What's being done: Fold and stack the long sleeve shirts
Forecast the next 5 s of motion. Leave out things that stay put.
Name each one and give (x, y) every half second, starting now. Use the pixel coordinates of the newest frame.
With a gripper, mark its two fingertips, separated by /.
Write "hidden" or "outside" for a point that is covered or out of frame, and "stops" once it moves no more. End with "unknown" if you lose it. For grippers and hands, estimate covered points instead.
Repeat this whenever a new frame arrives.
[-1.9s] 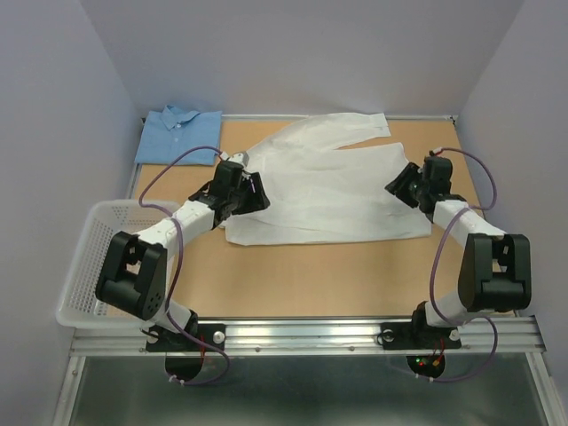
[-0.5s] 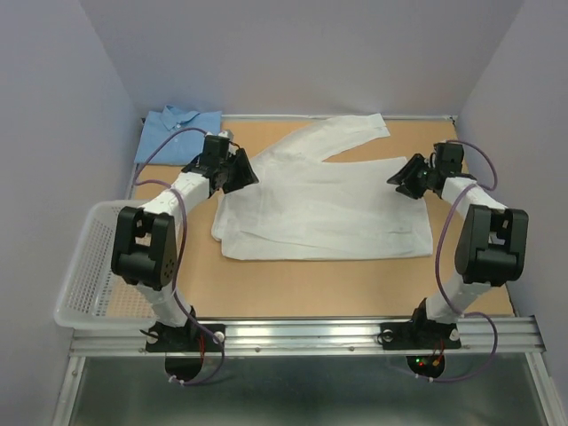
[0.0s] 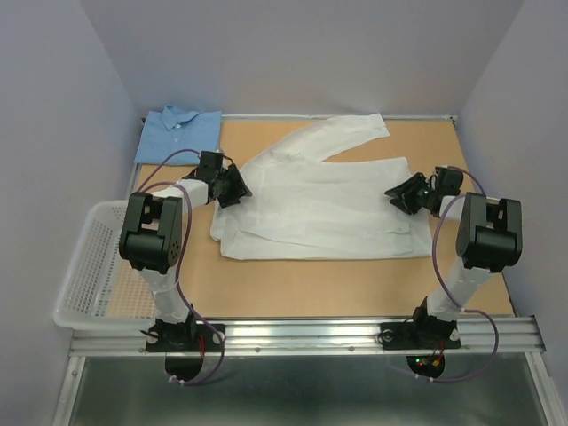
white long sleeve shirt: (319, 199) (316, 204) (316, 204) (316, 204) (316, 203) (316, 203) (316, 203) (316, 203) (316, 203) (313, 211) (312, 213)
robot's left gripper: (238, 201)/(250, 194) (235, 212)/(251, 205) (228, 198)/(250, 193) (229, 206)/(251, 202) (230, 215)/(251, 210) (229, 215)/(250, 210) (227, 214)/(248, 209) (228, 218)/(249, 213) (233, 213)/(253, 207) (219, 219)/(239, 211) (216, 166)/(235, 165)
robot's right gripper: (388, 194)/(393, 202) (420, 183)/(428, 192) (403, 158)/(416, 163) (387, 163)/(400, 166) (393, 166)/(393, 166) (398, 160)/(419, 162) (399, 177)/(412, 182) (393, 185)/(407, 192) (367, 184)/(377, 193) (384, 197)/(395, 207) (394, 160)/(409, 166)

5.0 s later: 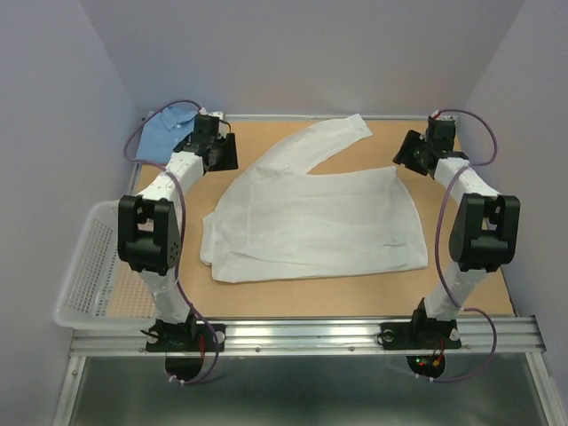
robot's left gripper: (216, 166)/(235, 165) (234, 179)/(248, 180) (236, 183)/(247, 184) (237, 178)/(246, 178) (240, 178)/(241, 178) (241, 175)/(241, 175) (240, 166)/(240, 166) (235, 174)/(235, 174) (233, 194)/(233, 194) (235, 209)/(237, 209) (223, 201)/(241, 201)
robot's right gripper: (394, 160)/(409, 166) (390, 173)/(404, 178) (385, 167)/(399, 170) (384, 165)/(398, 167) (387, 167)/(393, 167) (391, 168)/(391, 168) (400, 153)/(400, 153) (400, 166)/(400, 166) (406, 186)/(406, 186) (408, 195)/(408, 195) (411, 187)/(419, 192)

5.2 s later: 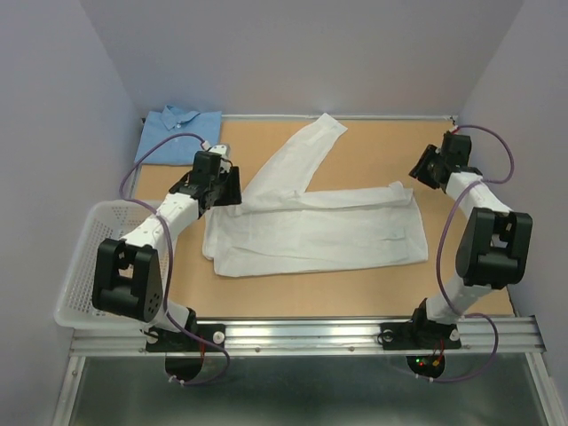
robot's left gripper: (223, 198)/(241, 197) (225, 191)/(239, 188) (224, 208)/(235, 204) (224, 211)/(235, 207) (224, 211)/(234, 206) (222, 211)/(235, 205) (229, 200)/(243, 195) (227, 207)/(241, 202) stops
robot's right gripper: (412, 173)/(420, 178) (401, 176)/(409, 180) (395, 175)/(403, 179) (396, 181)/(398, 182) (409, 183)/(409, 183) (421, 173)/(432, 180) (378, 202)/(385, 208) (389, 204)/(397, 210) (303, 187)/(313, 187) (290, 195)/(300, 197) (288, 199)/(293, 200)

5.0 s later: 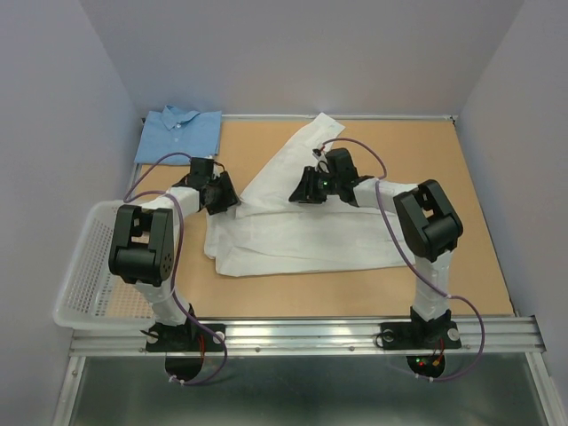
white long sleeve shirt: (311, 217) (313, 219) (313, 220) (313, 220) (313, 220) (313, 220) (313, 220) (314, 226) (316, 232) stops
robot's left gripper: (226, 208)/(240, 202) (222, 206)/(235, 199) (220, 207)/(232, 199) (221, 190)/(236, 185) (258, 161)/(274, 162) (275, 164)/(288, 166) (287, 168)/(287, 168) (317, 191)/(317, 191) (298, 236)/(298, 236) (286, 226)/(301, 235) (252, 206)/(270, 208)
robot's right gripper: (288, 199)/(293, 200) (295, 212)/(295, 212) (300, 219)/(301, 219) (313, 189)/(326, 190) (338, 176)/(358, 181) (341, 184)/(362, 188) (342, 184)/(363, 189) (349, 162)/(371, 168) (338, 172)/(355, 172) (322, 184)/(337, 179) (319, 186)/(332, 179)

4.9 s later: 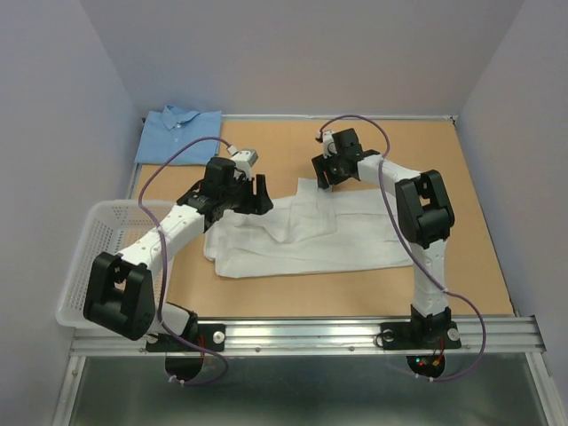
robot's left gripper: (256, 203)/(273, 206) (246, 213)/(263, 213) (243, 213)/(260, 212) (242, 211)/(259, 210) (241, 211)/(258, 210) (242, 212)/(258, 211) (241, 212)/(258, 211) (241, 212)/(258, 211) (241, 213)/(257, 212) (237, 213)/(254, 211) (236, 214)/(253, 212)
robot's right gripper: (319, 185)/(332, 179) (323, 187)/(330, 183) (328, 185)/(334, 182) (335, 190)/(346, 185) (344, 177)/(354, 174) (343, 187)/(353, 184) (342, 191)/(351, 189) (340, 193)/(346, 192) (340, 193)/(340, 193) (341, 177)/(341, 177) (379, 141)/(379, 141)

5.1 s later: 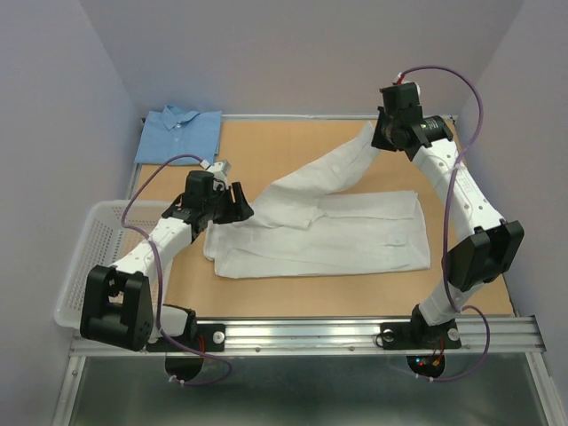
robot's left gripper: (236, 214)/(252, 212) (238, 220)/(252, 216) (241, 217)/(254, 209) (241, 220)/(253, 213) (246, 198)/(261, 196) (249, 208)/(261, 207) (249, 198)/(261, 198) (249, 205)/(259, 205) (256, 213)/(256, 213) (254, 218)/(254, 218) (252, 222)/(252, 222)
robot's right gripper: (381, 141)/(381, 141) (380, 129)/(380, 129) (374, 130)/(374, 130) (372, 130)/(372, 130) (373, 129)/(373, 129) (375, 127)/(375, 127) (376, 127)/(376, 127) (376, 127)/(376, 127) (379, 126)/(379, 126) (406, 121)/(406, 121) (408, 173)/(408, 173)

